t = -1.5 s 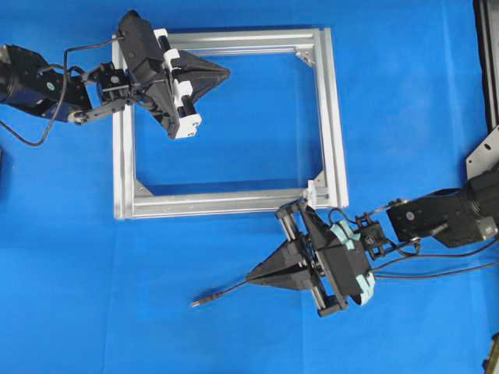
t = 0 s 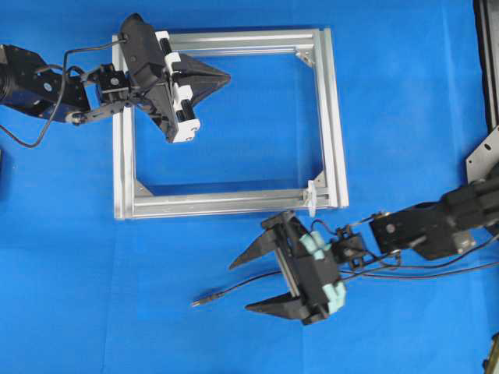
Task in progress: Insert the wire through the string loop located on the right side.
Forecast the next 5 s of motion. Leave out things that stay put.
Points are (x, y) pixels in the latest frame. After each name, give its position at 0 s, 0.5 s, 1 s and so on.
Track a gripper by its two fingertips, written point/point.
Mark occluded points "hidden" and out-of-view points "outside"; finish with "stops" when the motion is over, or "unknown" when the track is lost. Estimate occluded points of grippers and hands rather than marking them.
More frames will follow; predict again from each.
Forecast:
black wire with plug: (344, 273) (344, 274) (344, 274) (344, 274) (344, 274) (344, 274) (344, 274) (344, 274) (344, 274) (352, 271) (390, 246)
robot's right gripper: (248, 308)/(232, 262) (237, 306)/(224, 262) (238, 303)/(227, 260) (233, 285)/(232, 279) (235, 282)/(235, 281) (238, 283)/(238, 281) (239, 283)/(238, 281) (239, 283)/(238, 281) (239, 283)/(238, 281) (256, 277)/(255, 275) (334, 253)/(334, 252)

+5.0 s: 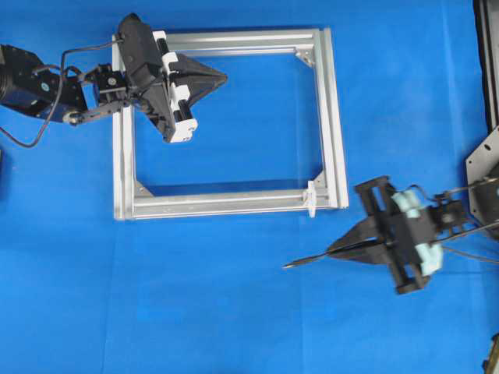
black wire with plug: (391, 246) (399, 230) (407, 213) (416, 196) (412, 192) (412, 192) (412, 192) (412, 192) (408, 193) (395, 198) (384, 203)
robot's right gripper: (335, 253)/(334, 251) (381, 238)/(380, 237) (384, 235)/(383, 234) (377, 197)/(377, 195) (376, 191)/(376, 189) (376, 191)/(376, 189) (376, 191)/(376, 189) (376, 190)/(376, 189) (371, 191)/(371, 190) (334, 194)/(334, 193) (313, 197)/(313, 196)

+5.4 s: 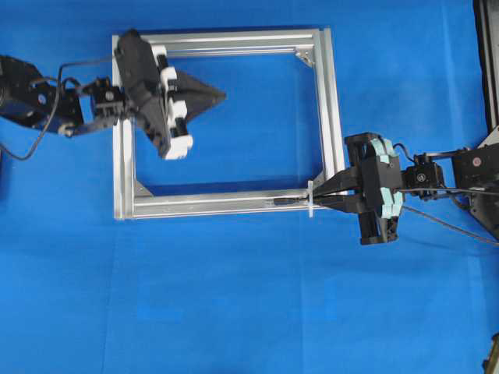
robot's left gripper: (227, 97)/(228, 100) (221, 173)/(221, 176) (222, 191)/(222, 195) (270, 184)/(270, 188) (295, 184)/(295, 188) (294, 178)/(295, 203) (292, 172)/(294, 225) (288, 178)/(290, 228) (288, 178)/(290, 228) (289, 191)/(290, 214) (290, 199)/(290, 206)

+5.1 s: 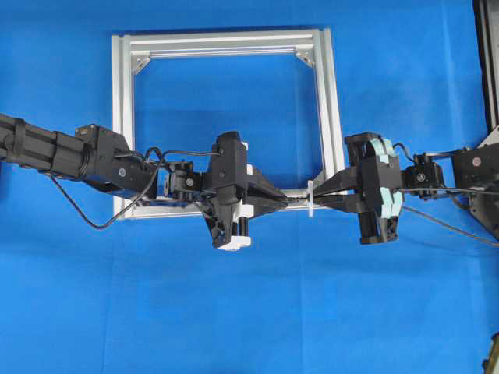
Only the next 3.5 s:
black wire with plug: (384, 203) (383, 202) (378, 203) (353, 206) (319, 208) (300, 206) (302, 204) (304, 203)
robot's left gripper: (290, 198)/(290, 206) (289, 198)/(290, 205) (286, 198)/(286, 205) (225, 191)/(225, 199) (155, 184)/(155, 191) (110, 183)/(110, 191) (105, 192)/(105, 200) (110, 175)/(106, 220)
robot's right gripper: (314, 197)/(314, 196) (317, 205)/(315, 190) (321, 216)/(318, 178) stops

